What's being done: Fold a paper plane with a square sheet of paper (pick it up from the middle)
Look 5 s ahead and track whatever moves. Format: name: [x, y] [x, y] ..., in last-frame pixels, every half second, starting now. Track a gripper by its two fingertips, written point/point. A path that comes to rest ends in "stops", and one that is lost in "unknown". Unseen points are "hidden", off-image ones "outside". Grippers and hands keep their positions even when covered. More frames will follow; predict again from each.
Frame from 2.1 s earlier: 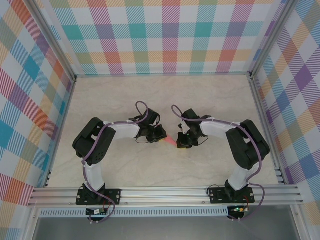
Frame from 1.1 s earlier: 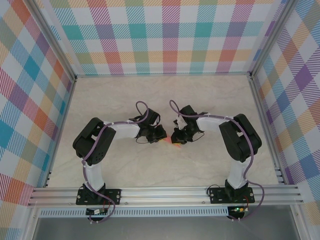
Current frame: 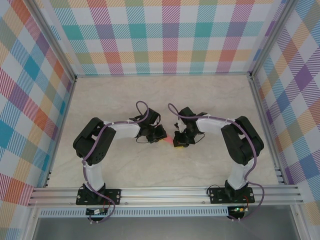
robot's right gripper: [175, 147]/[176, 147] [177, 148]/[178, 148] [168, 140]/[169, 140] [168, 143]/[169, 143] [170, 144]/[171, 144] [172, 147]/[173, 147] [175, 147]/[175, 147] [176, 147]/[176, 147] [169, 143]/[170, 143] stops

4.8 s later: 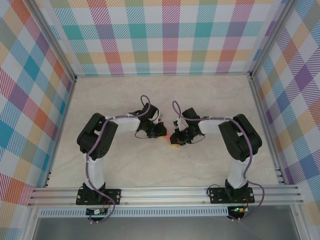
robot's left gripper: [164, 135]/[165, 135] [160, 131]/[161, 130] [155, 128]/[156, 127] [144, 123]/[146, 122] [153, 127]/[155, 126] [163, 135]/[165, 135] [164, 133]/[165, 132] stops
robot's right gripper: [171, 144]/[171, 144] [171, 144]/[172, 144] [171, 144]/[172, 144] [172, 144]/[172, 144] [171, 141]/[172, 141] [171, 142]/[172, 142] [174, 144]/[175, 144] [173, 146]/[174, 146] [174, 147]/[175, 147] [175, 147]/[176, 147] [179, 150]/[180, 150]

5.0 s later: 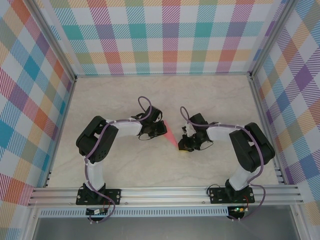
pink folded paper: [166, 132] [166, 132] [167, 132] [167, 132] [166, 131] [170, 128] [174, 130] [176, 134] stops
robot's left gripper: [163, 132]/[165, 131] [161, 130]/[165, 128] [163, 129]/[172, 127] [163, 132]/[169, 131] [163, 130]/[163, 130] [165, 123]/[165, 123] [172, 129]/[172, 129] [171, 133]/[171, 133] [169, 134]/[169, 134] stops
robot's right gripper: [179, 150]/[180, 150] [182, 140]/[191, 142] [186, 137]/[202, 139] [187, 136]/[204, 139] [188, 136]/[205, 138] [191, 132]/[207, 135] [184, 132]/[196, 136] [175, 134]/[183, 137] [173, 137]/[182, 140] [172, 141]/[181, 143] [172, 141]/[181, 143]

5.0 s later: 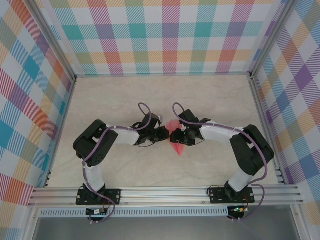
pink folded paper: [175, 135] [175, 135] [175, 135] [178, 136] [175, 130] [168, 121] [164, 115] stops
robot's left gripper: [168, 135]/[169, 135] [166, 136]/[168, 135] [165, 136]/[167, 135] [154, 133]/[161, 131] [128, 133]/[140, 128] [119, 138]/[132, 132] [120, 139]/[133, 133] [119, 139]/[132, 133] [100, 128]/[117, 121] [84, 133]/[101, 126] [92, 127]/[109, 122]
robot's right gripper: [172, 141]/[181, 143] [176, 142]/[180, 142] [174, 143]/[180, 143] [178, 142]/[180, 142] [173, 130]/[174, 130] [165, 120]/[166, 120] [164, 121]/[168, 121] [161, 119]/[169, 119] [189, 98]/[207, 102] [224, 121]/[242, 127] [214, 117]/[231, 118]

